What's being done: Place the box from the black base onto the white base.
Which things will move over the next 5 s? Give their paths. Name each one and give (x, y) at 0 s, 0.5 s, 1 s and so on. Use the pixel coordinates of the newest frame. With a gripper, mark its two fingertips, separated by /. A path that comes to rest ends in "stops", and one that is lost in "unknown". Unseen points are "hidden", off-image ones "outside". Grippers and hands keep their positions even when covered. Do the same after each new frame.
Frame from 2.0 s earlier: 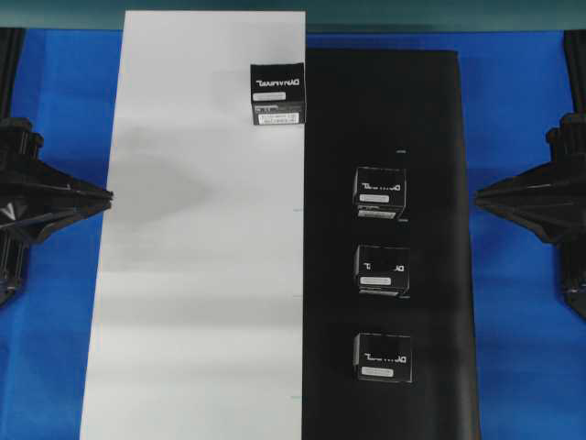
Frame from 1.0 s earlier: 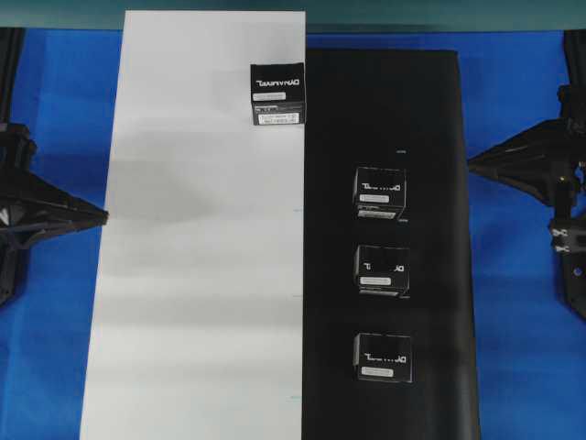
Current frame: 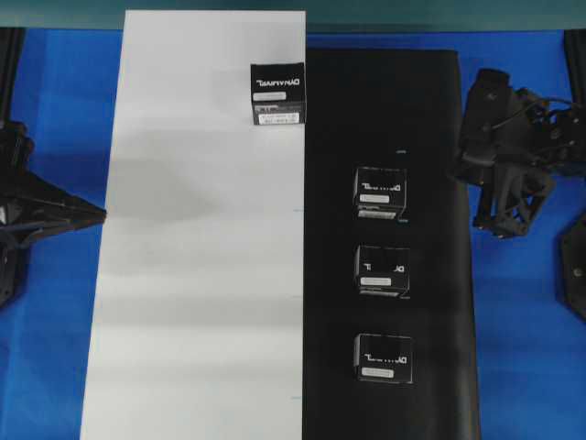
black Dynamixel box: (380, 192) (380, 192) (380, 192) (379, 193) (376, 193) (376, 193) (378, 193) (383, 184) (356, 163) (324, 160) (296, 171)
robot's right gripper: (449, 180)/(449, 175) (423, 201)/(429, 159) (410, 218)/(416, 158) (398, 222)/(401, 162) (380, 230)/(382, 170) (368, 228)/(373, 169) (370, 221)/(376, 189) (377, 210)/(382, 176) (352, 188)/(356, 150) (319, 185)/(323, 146) (293, 199)/(293, 160)

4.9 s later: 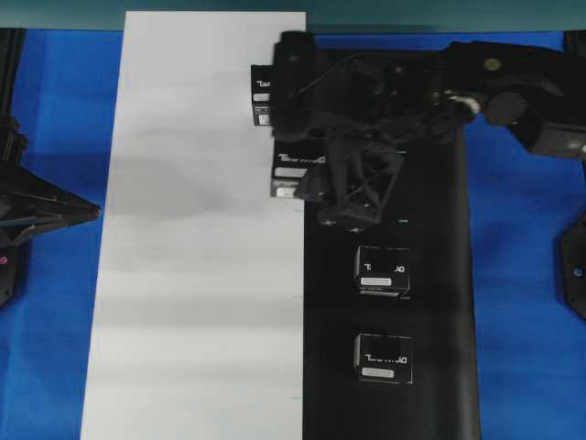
black Dynamixel box: (299, 169) (280, 180) (275, 181) stops
robot's right gripper: (299, 196)/(300, 156) (280, 208)/(280, 170) (275, 209)/(275, 171) (275, 211)/(274, 169) (268, 223)/(269, 155) (260, 201)/(269, 130) (304, 200)/(312, 128) (357, 215)/(360, 139) (409, 225)/(408, 146) (421, 222)/(420, 142) (421, 223)/(420, 143)

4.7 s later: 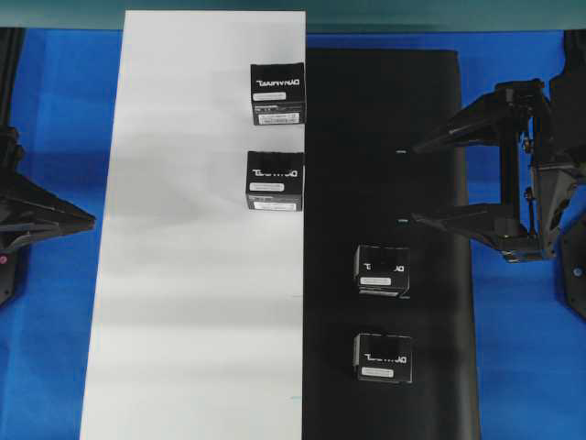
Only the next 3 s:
robot's right gripper: (421, 223)/(420, 143) (421, 223)/(420, 144) (421, 223)/(420, 144) (420, 219)/(421, 141) (444, 224)/(444, 146) (452, 217)/(453, 138) unknown

